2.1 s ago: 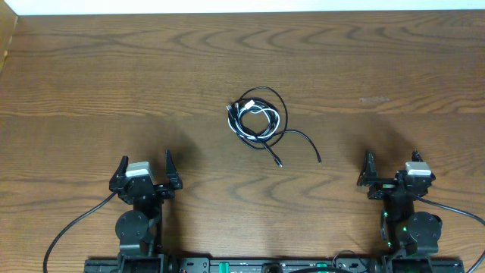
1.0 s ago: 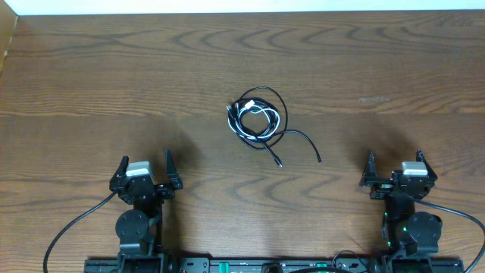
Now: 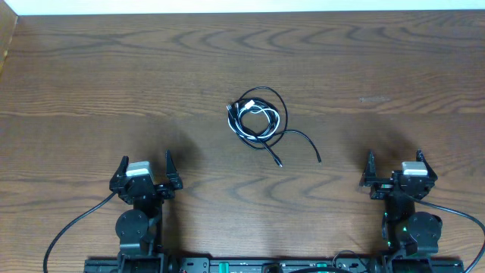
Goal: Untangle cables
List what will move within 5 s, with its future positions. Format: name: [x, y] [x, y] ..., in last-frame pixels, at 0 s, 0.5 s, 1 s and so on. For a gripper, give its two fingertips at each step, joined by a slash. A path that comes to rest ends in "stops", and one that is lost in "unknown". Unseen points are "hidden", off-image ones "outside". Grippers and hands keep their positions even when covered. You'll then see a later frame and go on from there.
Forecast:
robot's left gripper: [128, 158]/[167, 153] [128, 158]/[167, 153] [133, 163]/[170, 157] [135, 156]/[172, 149] [142, 164]/[179, 154] [147, 163]/[183, 150] [141, 123]/[177, 109] [159, 114]/[196, 106] [192, 117]/[227, 112] [217, 126]/[242, 121] [240, 132]/[242, 131]
robot's right gripper: [370, 152]/[415, 152] [371, 151]/[415, 152] [369, 152]/[413, 154] [370, 144]/[413, 147] [368, 140]/[411, 144] [364, 131]/[407, 135] [360, 130]/[401, 133] stops

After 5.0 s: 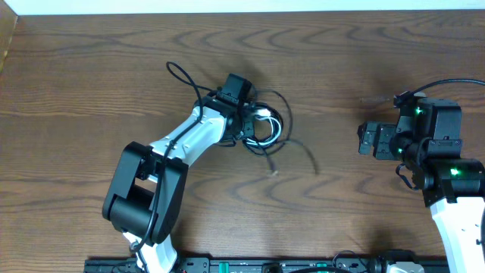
white cable: [259, 127] [262, 119] [273, 132] [284, 127] [289, 114] [282, 119] [288, 123] [300, 139] [311, 147] stops
long black cable: [263, 124] [270, 122] [287, 125] [287, 121] [271, 113] [244, 118] [216, 102] [236, 110] [277, 130] [258, 130] [254, 130]
black cable: [272, 132] [277, 131] [298, 134] [308, 136] [312, 134] [334, 118] [364, 104] [374, 133] [349, 133] stops
robot's left gripper: [240, 132]/[242, 131] [262, 105]/[264, 105] [296, 99]/[297, 99] [282, 91]/[283, 91] [221, 75]/[222, 74] [177, 103]/[178, 102] [126, 90]/[127, 89] [125, 78]/[126, 77] [192, 96]/[208, 89] [243, 124]/[266, 124] [264, 139]/[286, 142]
robot's right gripper: [360, 129]/[401, 132] [332, 108]/[367, 104] [298, 111]/[318, 109] [327, 123]/[342, 127] [360, 115]/[360, 115] [447, 80]/[447, 80] outside outside [401, 99]/[415, 108] [350, 117]/[372, 118] [323, 144]/[331, 143]

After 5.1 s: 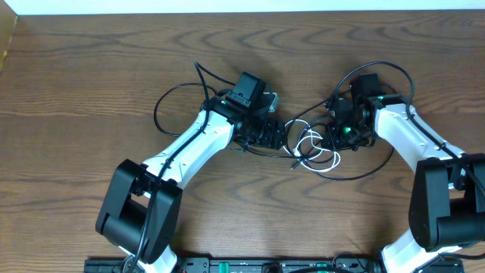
white cable: [311, 147] [311, 146] [311, 146] [311, 145] [313, 145] [312, 144] [315, 133] [322, 114] [333, 86] [343, 57] [381, 78]
long black cable: [254, 130] [254, 130] [254, 130] [254, 130] [254, 130] [254, 130] [257, 128] [261, 123] [260, 121] stops
black cable: [349, 133] [349, 133] [349, 133] [349, 133] [349, 133] [349, 133] [351, 130] [353, 124] [351, 118] [350, 112] [349, 111]
robot's left gripper: [264, 139]/[286, 142] [264, 139]/[286, 142] [263, 140]/[285, 143] [262, 141]/[285, 144] [262, 141]/[285, 144] [262, 141]/[285, 144] [262, 141]/[285, 144] [262, 141]/[284, 144] [262, 141]/[284, 144] [261, 142]/[283, 145] [236, 144]/[258, 148]
robot's right gripper: [323, 145]/[329, 145] [328, 142]/[334, 142] [326, 145]/[332, 144] [328, 116]/[328, 116] [337, 94]/[345, 93] [323, 146]/[334, 145] [328, 143]/[328, 143] [323, 91]/[323, 91] [326, 2]/[326, 2] outside outside

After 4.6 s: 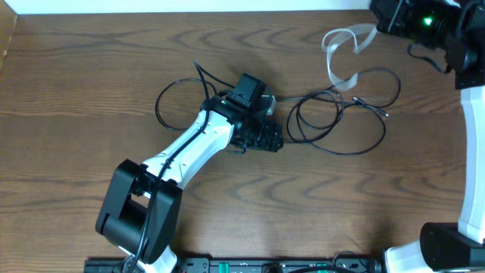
white cable: [346, 52] [390, 85] [435, 117] [465, 124] [458, 130] stops
black cable: [349, 111] [349, 111] [349, 111] [349, 111] [349, 111] [349, 111] [349, 111] [349, 111] [339, 112] [333, 112] [333, 112]
robot's left gripper: [260, 142]/[282, 145] [226, 141]/[249, 144] [179, 127]/[202, 124] [170, 133]/[193, 128] [170, 134]/[193, 129] [170, 134]/[193, 129] [169, 136]/[193, 131] [169, 135]/[193, 131] [169, 136]/[193, 131] [179, 135]/[202, 129] [181, 135]/[203, 129]
robot's right gripper: [375, 7]/[375, 7] outside outside outside outside [369, 95]/[389, 99] [317, 101]/[341, 92] [333, 108]/[344, 106] [327, 87]/[327, 87] [329, 98]/[333, 98] [298, 143]/[304, 144]

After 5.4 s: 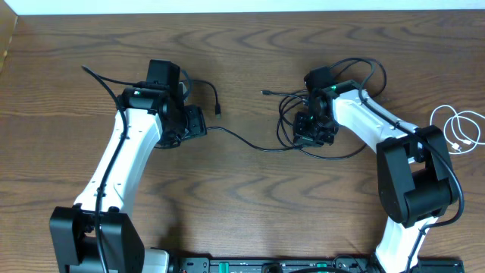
long black cable: [251, 121] [251, 122] [252, 123] [252, 123] [248, 125] [242, 120] [236, 110] [233, 109] stops
black cable: [333, 112] [333, 112] [333, 112] [333, 112] [329, 114] [320, 110] [309, 100] [303, 99] [302, 103] stops
robot's left gripper: [181, 135]/[203, 129] [181, 135]/[203, 129] [181, 135]/[203, 129] [181, 135]/[203, 129] [181, 135]/[203, 129] [181, 135]/[203, 129] [189, 132]/[211, 126] [221, 124]/[240, 115] [237, 116]/[250, 99] [248, 115]/[259, 96] [253, 110]/[263, 89]
robot's right gripper: [296, 142]/[303, 144] [297, 145]/[306, 148] [303, 146]/[313, 149] [311, 142]/[323, 145] [315, 148]/[315, 148] [301, 101]/[301, 101] [293, 83]/[293, 83] [287, 84]/[287, 84] [285, 85]/[285, 85] stops

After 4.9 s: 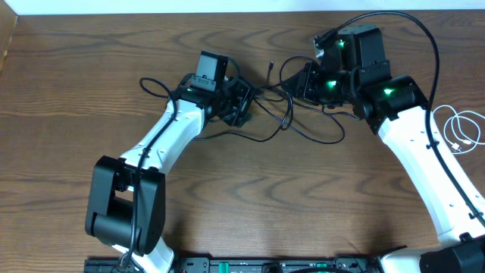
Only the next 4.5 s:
long black cable: [232, 111] [230, 113] [223, 114] [220, 118] [216, 122] [214, 125] [214, 126] [217, 124] [231, 116] [246, 108]
black cable: [301, 105] [297, 109] [286, 115] [274, 133] [261, 150] [251, 164] [251, 164] [255, 160] [270, 137] [286, 114]
robot's left gripper: [252, 111]/[263, 91] [253, 107]/[261, 90] [242, 120]/[243, 119] [198, 131]/[199, 130] [216, 91]/[218, 91] [222, 93]/[223, 93] [223, 95]/[224, 94] [222, 95]/[223, 95] [186, 95]/[187, 94] [142, 93]/[143, 92]
robot's right gripper: [283, 86]/[283, 86] [278, 87]/[278, 87] [265, 57]/[265, 57] [354, 27]/[354, 27] [309, 87]/[328, 85] [272, 110]/[292, 93] [269, 112]/[285, 85] [274, 101]/[275, 99] [335, 72]/[335, 72] [379, 72]/[379, 72]

